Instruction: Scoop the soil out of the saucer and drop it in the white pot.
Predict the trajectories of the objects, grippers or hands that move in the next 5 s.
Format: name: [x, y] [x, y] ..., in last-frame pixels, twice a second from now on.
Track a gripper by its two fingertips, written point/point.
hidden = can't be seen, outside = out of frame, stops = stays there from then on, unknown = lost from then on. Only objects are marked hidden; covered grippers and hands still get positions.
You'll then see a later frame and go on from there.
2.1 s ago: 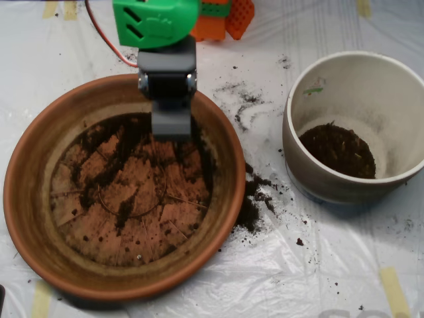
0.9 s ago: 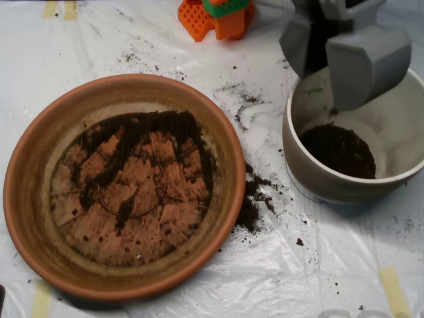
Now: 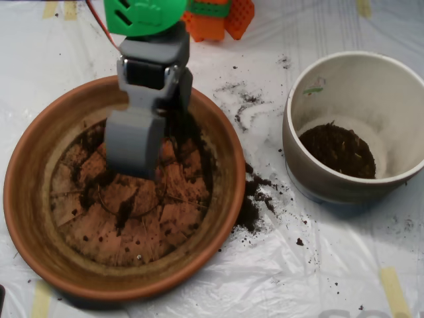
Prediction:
dark soil: [147, 150] [147, 150] [147, 150] [147, 150] [152, 143] [156, 140] stops
gripper: [158, 131]/[128, 178] [128, 126]/[82, 176] [122, 135]/[75, 192] [116, 145]/[91, 177] [133, 140]/[132, 141] [161, 141]/[161, 141] [181, 140]/[181, 140] [283, 70]/[283, 70] [339, 86]/[346, 90] [332, 89]/[371, 108] [239, 87]/[235, 109]

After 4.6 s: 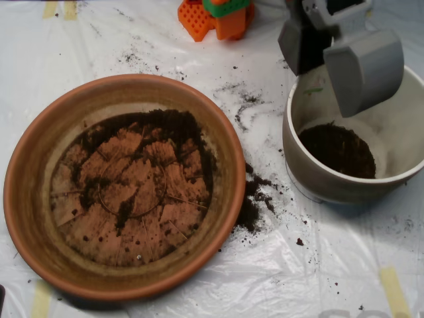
gripper: [330, 85]/[367, 104] [214, 100]/[202, 127] [160, 124]/[137, 157] [167, 126]/[158, 157] [165, 139]/[158, 170] [173, 147]/[170, 166] [169, 144]/[166, 169] [167, 138]/[167, 145] [173, 138]/[173, 138] [198, 143]/[198, 143] [327, 108]/[327, 108]

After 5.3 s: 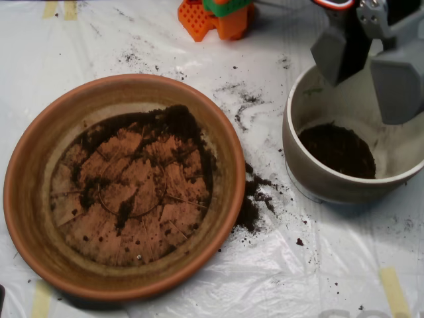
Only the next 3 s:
gripper: [373, 98]/[414, 114] [241, 124]/[237, 151] [100, 127]/[60, 150] [85, 118]/[44, 130] [84, 133]/[51, 148] [80, 137]/[62, 148] [75, 137]/[62, 145]

